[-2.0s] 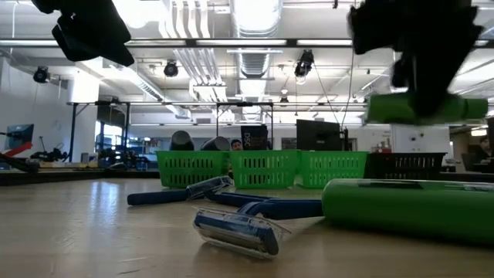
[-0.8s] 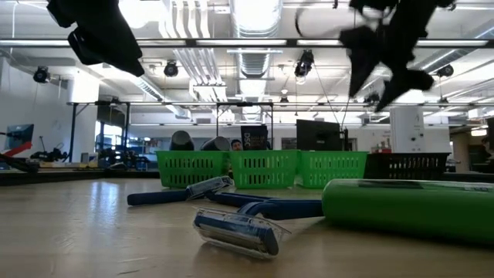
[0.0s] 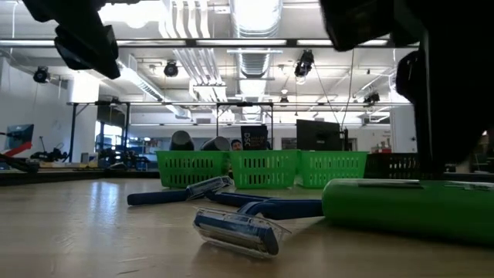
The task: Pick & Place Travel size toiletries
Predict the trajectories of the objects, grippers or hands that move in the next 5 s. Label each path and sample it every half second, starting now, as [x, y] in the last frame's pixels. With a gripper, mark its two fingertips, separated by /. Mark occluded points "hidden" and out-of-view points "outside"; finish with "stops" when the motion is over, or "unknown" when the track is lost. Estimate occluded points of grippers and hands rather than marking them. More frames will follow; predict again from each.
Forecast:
green travel bottle: [417, 210] [417, 210] [389, 128] [388, 107] hidden hidden hidden hidden hidden hidden hidden
blue disposable razor: [262, 222] [262, 222] [262, 222] [262, 222] [262, 222] [262, 222] [262, 222] [262, 222] [262, 222] [268, 222] [284, 222]
robot's left gripper: [115, 76]/[109, 54] [86, 84]/[67, 63] [86, 90]/[65, 72] [123, 51]/[111, 33] [138, 52]/[133, 35] [122, 115]/[119, 102] [134, 171]/[137, 162] [155, 198]/[161, 196] [150, 205]/[150, 211] [147, 207]/[146, 209] [203, 64]/[204, 62]
robot's right gripper: [438, 160]/[426, 170] [431, 260]/[429, 234] [386, 161]/[393, 162] [377, 102]/[390, 101] [374, 133]/[399, 133] [350, 88]/[384, 97] [359, 89]/[400, 98] [365, 85]/[409, 96] [367, 88]/[406, 96] [366, 88]/[398, 96] [290, 22]/[311, 49]

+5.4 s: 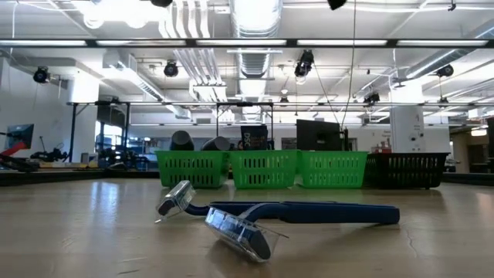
blue disposable razor: hidden hidden hidden hidden hidden hidden hidden [300, 70] [312, 124] hidden hidden
robot's left gripper: outside outside outside outside outside outside outside [218, 44]/[229, 8] [211, 42]/[222, 7] [210, 42]/[221, 5] [200, 24]/outside
robot's right gripper: outside outside outside outside outside outside outside [310, 95]/[312, 96] [314, 144]/[317, 145] [314, 146]/[326, 149] [318, 58]/[325, 76]

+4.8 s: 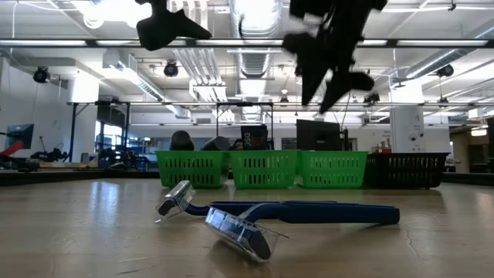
blue disposable razor: [297, 222] [297, 222] [297, 222] [297, 222] [304, 220] [332, 180] [324, 95] [321, 128] hidden hidden hidden
robot's left gripper: [207, 39]/[216, 1] [178, 28]/outside [139, 31]/outside [114, 26]/outside [118, 28]/outside [121, 28]/outside [132, 30]/outside [133, 29]/outside [136, 29]/outside [135, 39]/[114, 6] [133, 74]/[95, 45]
robot's right gripper: [304, 109]/[320, 117] [384, 43]/[367, 77] [369, 71]/[328, 107] [368, 170]/[299, 174] [353, 238]/[311, 226] [345, 185]/[342, 185] [347, 92]/[349, 92] [321, 135]/[324, 136] [322, 145]/[338, 148] [304, 73]/[318, 83] [337, 95]/[329, 113]

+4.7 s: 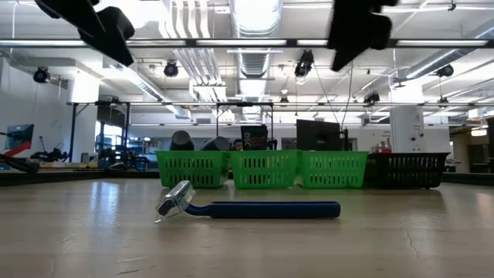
blue disposable razor: [246, 206] [246, 206] [246, 206] [269, 147] [299, 103] [328, 131] hidden hidden hidden hidden hidden
robot's left gripper: [127, 63]/[101, 36] [131, 75]/[94, 45] [122, 72]/[84, 34] [122, 73]/[84, 34] [121, 71]/[85, 32] [125, 67]/[90, 28] [126, 62]/[91, 22] outside [192, 35]/[196, 20] outside outside
robot's right gripper: [327, 54]/[333, 73] [313, 133]/[302, 144] [321, 219]/[313, 211] [319, 208]/[319, 207] [333, 99]/[335, 100] [330, 138]/[332, 139] [316, 125]/[332, 129] [262, 18]/[268, 34] [280, 38]/[283, 40] outside outside

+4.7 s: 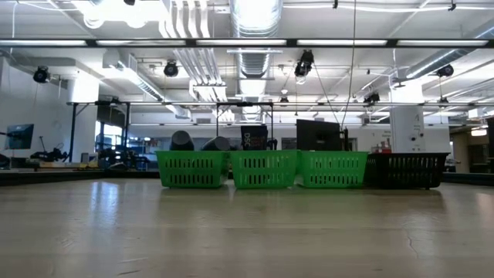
robot's left gripper: outside outside outside [185, 13]/[188, 3] [190, 25]/[193, 15] [193, 34]/[196, 24] [195, 39]/[198, 29] [164, 11]/[170, 6] outside [56, 46]/[79, 47] [57, 99]/[80, 98]
robot's right gripper: outside outside outside outside [413, 23]/[424, 22] [431, 80]/[442, 82] [433, 130]/[440, 131] [436, 138]/[439, 139] [436, 138]/[439, 139] [433, 138]/[441, 139] [432, 137]/[443, 140]

